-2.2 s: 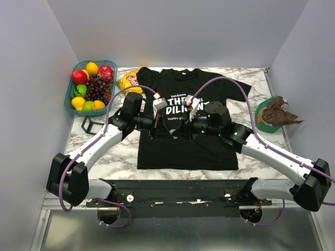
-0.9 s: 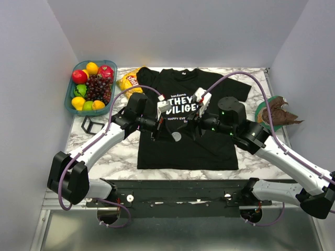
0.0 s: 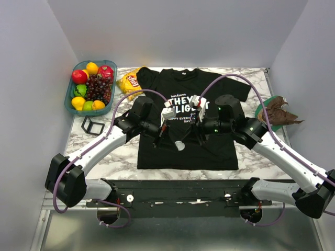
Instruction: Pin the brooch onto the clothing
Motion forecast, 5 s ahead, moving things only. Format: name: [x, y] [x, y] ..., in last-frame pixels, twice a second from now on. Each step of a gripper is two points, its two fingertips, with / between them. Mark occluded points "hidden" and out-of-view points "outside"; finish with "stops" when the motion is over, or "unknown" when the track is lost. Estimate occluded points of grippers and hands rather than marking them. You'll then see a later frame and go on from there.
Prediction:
round silver brooch: [180, 145] [179, 145] [179, 145] [179, 143] [181, 125] [183, 108] [183, 107] [183, 107] [184, 106] [185, 106] [187, 107]
robot's left gripper: [179, 151]/[179, 151] [179, 152]/[179, 152] [179, 152]/[179, 152] [179, 145]/[178, 155] [168, 122]/[173, 135] [162, 111]/[170, 121] [177, 109]/[180, 115] [182, 108]/[183, 111] [184, 109]/[184, 109] stops
robot's right gripper: [182, 141]/[184, 134] [179, 145]/[181, 141] [178, 143]/[178, 143] [179, 139]/[179, 139] [185, 122]/[185, 122] [186, 105]/[186, 105] [187, 104]/[187, 104] [188, 103]/[188, 103] [188, 103]/[188, 103] [189, 104]/[189, 104] [190, 105]/[190, 105]

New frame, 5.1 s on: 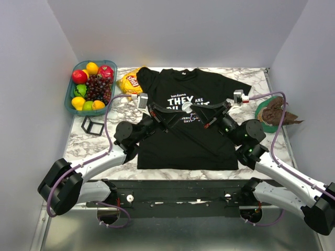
round silver brooch: [187, 107] [181, 109] [174, 107] [164, 107] [163, 108] [164, 110] [164, 109] stops
black printed T-shirt: [188, 118] [188, 118] [188, 118] [188, 118] [188, 118] [188, 119] [187, 125] [186, 127] stops
robot's left gripper: [186, 111]/[186, 111] [179, 113]/[179, 113] [173, 110]/[173, 110] [160, 108]/[160, 108] [162, 112]/[162, 112] [163, 112]/[163, 112] [162, 112]/[162, 112] stops
robot's right gripper: [191, 106]/[191, 106] [190, 115]/[194, 113] [198, 112]/[208, 109] [194, 123]/[206, 122] [187, 138]/[199, 136] [184, 147]/[196, 144] [181, 155]/[194, 152] [183, 161]/[197, 158] [192, 117]/[207, 116] [202, 98]/[212, 98] [202, 104]/[209, 104]

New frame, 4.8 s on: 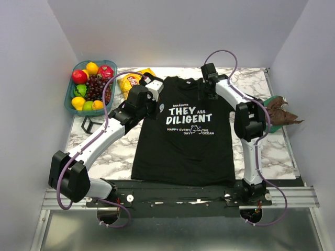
round silver brooch: [162, 108] [162, 108] [162, 108] [161, 107] [161, 106] [162, 106] [163, 107] [171, 115] [180, 122] [187, 137] [186, 143]
black printed T-shirt: [186, 129] [186, 129] [186, 129] [186, 130] [185, 131] [184, 134] stops
robot's left gripper: [160, 111]/[160, 111] [160, 111]/[160, 111] [160, 110]/[160, 110] [160, 110]/[160, 110] [159, 109]/[159, 109] [160, 109]/[160, 109] [161, 109]/[161, 109] [170, 119]/[170, 119] [179, 123]/[179, 123] [184, 139]/[184, 139] [183, 144]/[183, 144]
robot's right gripper: [201, 101]/[210, 101] [202, 102]/[208, 102] [202, 103]/[208, 103] [202, 107]/[207, 107] [204, 118]/[209, 118] [205, 132]/[205, 132] [202, 113]/[202, 113] [206, 116]/[206, 116] [202, 116]/[211, 116] [192, 131]/[197, 128] [186, 141]/[188, 138]

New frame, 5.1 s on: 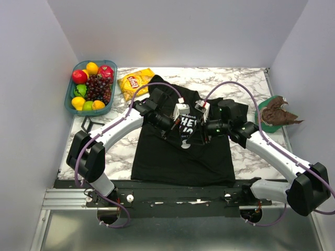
round silver brooch: [186, 144] [186, 146] [186, 147] [186, 147] [185, 143] [184, 143] [184, 144] [186, 136] [188, 128] [196, 121] hidden
robot's left gripper: [183, 144]/[183, 144] [183, 145]/[183, 145] [183, 146]/[183, 146] [181, 138]/[183, 146] [179, 137]/[181, 146] [182, 140]/[183, 144] [183, 145]/[183, 147] [183, 147]/[183, 147] [184, 133]/[184, 133] [195, 124]/[195, 124] [198, 115]/[198, 115]
robot's right gripper: [186, 141]/[188, 138] [187, 142]/[187, 141] [186, 143]/[186, 143] [187, 144]/[187, 144] [186, 139]/[186, 139] [185, 140]/[185, 140] [186, 140]/[186, 140] [186, 141]/[186, 141] [191, 129]/[196, 126] [215, 117]/[227, 118] [222, 120]/[234, 121]

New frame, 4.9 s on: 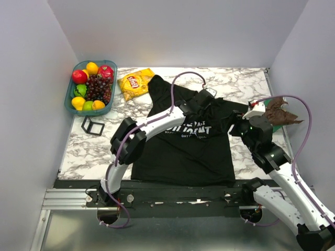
robot's left gripper: [197, 116]/[197, 116] [198, 114]/[198, 114] [199, 116]/[199, 116] [198, 116]/[198, 116] [202, 119]/[202, 119] [206, 121]/[206, 121] [202, 117]/[202, 117] [200, 118]/[200, 118] [200, 118]/[200, 118] [201, 120]/[201, 120] [204, 123]/[204, 123]
robot's right gripper: [222, 119]/[234, 120] [222, 122]/[234, 123] [221, 123]/[233, 124] [220, 124]/[232, 126] [220, 126]/[232, 128] [219, 127]/[231, 128] [218, 127]/[231, 128] [218, 127]/[230, 129] [218, 128]/[230, 130] [219, 131]/[231, 133] [219, 132]/[232, 134]

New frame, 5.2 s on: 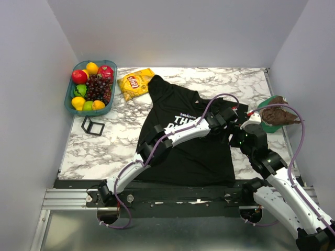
robot's left gripper: [205, 124]/[205, 124] [206, 126]/[206, 126] [194, 122]/[194, 122] [185, 118]/[185, 118] [180, 112]/[180, 112] [174, 114]/[174, 114] [174, 111]/[174, 111] stops
robot's right gripper: [219, 132]/[232, 134] [219, 132]/[232, 134] [216, 123]/[230, 126] [204, 117]/[215, 118] [192, 117]/[201, 117] [190, 119]/[199, 118] [186, 119]/[195, 118] [172, 120]/[181, 119] [175, 112]/[187, 111] [185, 114]/[197, 113] [190, 118]/[197, 117]

